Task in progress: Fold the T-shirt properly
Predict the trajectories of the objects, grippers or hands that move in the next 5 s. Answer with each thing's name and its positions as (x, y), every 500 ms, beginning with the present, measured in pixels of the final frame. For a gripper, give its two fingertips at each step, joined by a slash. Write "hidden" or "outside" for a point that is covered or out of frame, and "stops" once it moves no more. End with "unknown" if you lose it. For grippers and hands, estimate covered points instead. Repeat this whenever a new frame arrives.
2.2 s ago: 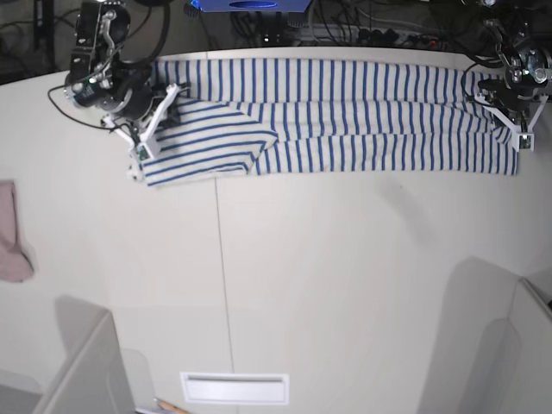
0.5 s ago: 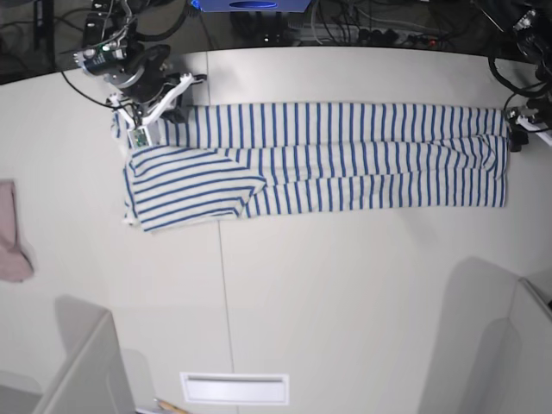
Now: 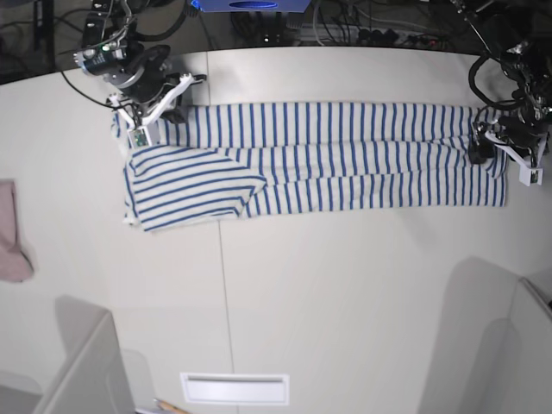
blue and white striped T-shirt: (311, 160) (316, 160) (337, 157) (342, 158) (319, 158) (304, 159) stops
robot's left gripper: (507, 157)/(472, 159) (494, 160)/(486, 161) (514, 156)/(510, 156) (520, 176)/(515, 176) (452, 164)/(446, 162) (385, 161)/(379, 158) (367, 167)/(361, 165) stops
robot's right gripper: (181, 125)/(181, 125) (181, 126)/(181, 126) (182, 126)/(182, 126) (188, 143)/(188, 143) (189, 151)/(189, 151) stops

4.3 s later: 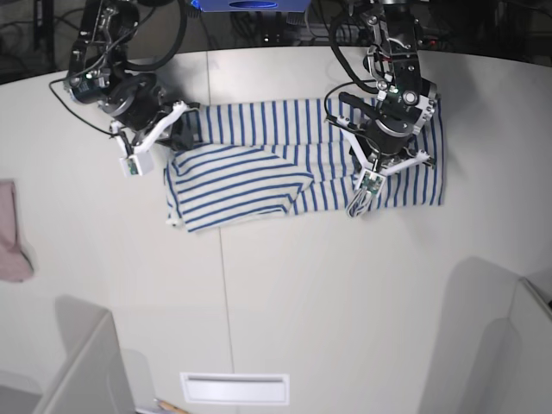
blue and white striped T-shirt: (299, 159) (299, 159) (299, 159) (299, 159) (299, 159) (299, 159) (299, 159) (299, 159) (298, 158) (289, 166) (312, 163)
robot's left gripper: (363, 170)/(358, 167) (363, 167)/(357, 165) (347, 175)/(313, 156) (346, 159)/(346, 159) (513, 126)/(513, 126) (545, 96)/(544, 96) (523, 118)/(523, 118) (490, 139)/(490, 139) (450, 151)/(450, 151) (396, 165)/(396, 165) (384, 162)/(384, 162)
robot's right gripper: (186, 153)/(186, 153) (186, 153)/(186, 153) (187, 153)/(186, 153) (186, 156)/(186, 156) (160, 190)/(125, 182) (178, 180)/(147, 175) (218, 176)/(187, 174) (220, 177)/(202, 174) (202, 174)/(200, 174) (211, 197)/(209, 197) (278, 194)/(276, 194)

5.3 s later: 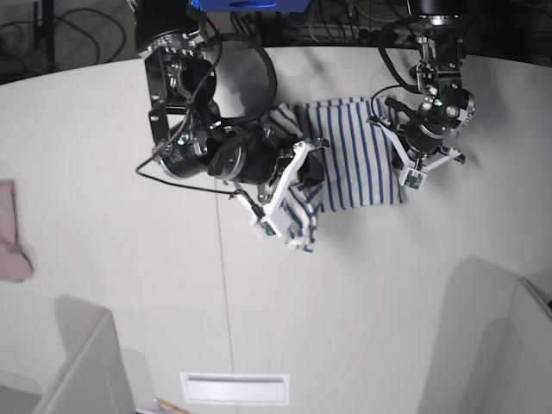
blue and white striped T-shirt: (326, 162) (333, 160) (333, 160) (337, 157) (341, 154) (343, 150) stops
robot's left gripper: (393, 159)/(393, 159) (394, 159)/(394, 159) (443, 152)/(443, 152) (463, 146)/(463, 146) (483, 143)/(483, 143) (500, 138)/(500, 138) (501, 137)/(501, 137) (460, 137)/(460, 137) (470, 146)/(426, 140) (423, 162)/(388, 168) (411, 161)/(370, 162)
robot's right gripper: (321, 184)/(319, 185) (347, 169)/(345, 169) (350, 171)/(348, 171) (355, 164)/(353, 164) (387, 165)/(363, 159) (431, 150)/(407, 154) (423, 134)/(399, 140) (289, 200)/(289, 200) (277, 164)/(277, 164) (278, 160)/(278, 160) (279, 149)/(279, 149)

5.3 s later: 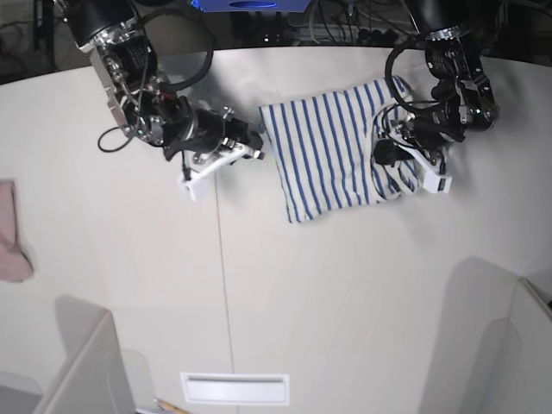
blue and white striped T-shirt: (342, 148) (340, 143) (313, 130) (304, 136) (300, 142) (293, 138) (290, 132) (288, 133) (287, 139) stops
robot's left gripper: (391, 155)/(377, 155) (374, 161)/(368, 158) (333, 167)/(329, 160) (305, 177)/(306, 169) (289, 181)/(290, 173) (278, 175)/(280, 167) (269, 170)/(271, 162) (266, 195)/(275, 164) (259, 261)/(265, 213) (324, 239)/(324, 237) (365, 180)/(365, 180)
robot's right gripper: (256, 156)/(255, 156) (174, 154)/(174, 154) (127, 124)/(127, 124) (124, 101)/(124, 101) (123, 96)/(123, 96) (123, 97)/(123, 97) (121, 107)/(121, 107) (128, 108)/(128, 108) (138, 122)/(138, 122) (115, 129)/(115, 129) (111, 124)/(110, 124)

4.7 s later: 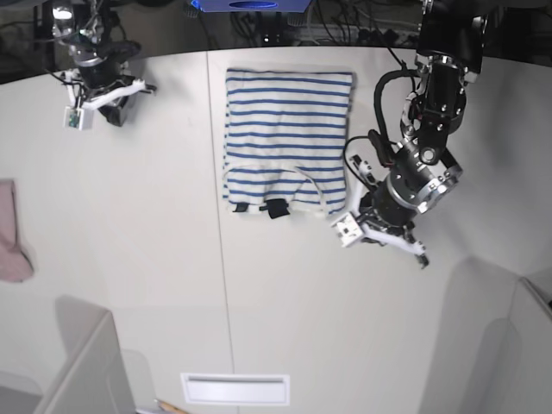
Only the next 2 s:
robot's left gripper: (360, 233)/(360, 233) (378, 139)/(378, 139) (401, 31)/(401, 31) outside outside
robot's right gripper: (117, 129)/(117, 129) (112, 105)/(112, 105) (75, 60)/(75, 60) outside outside

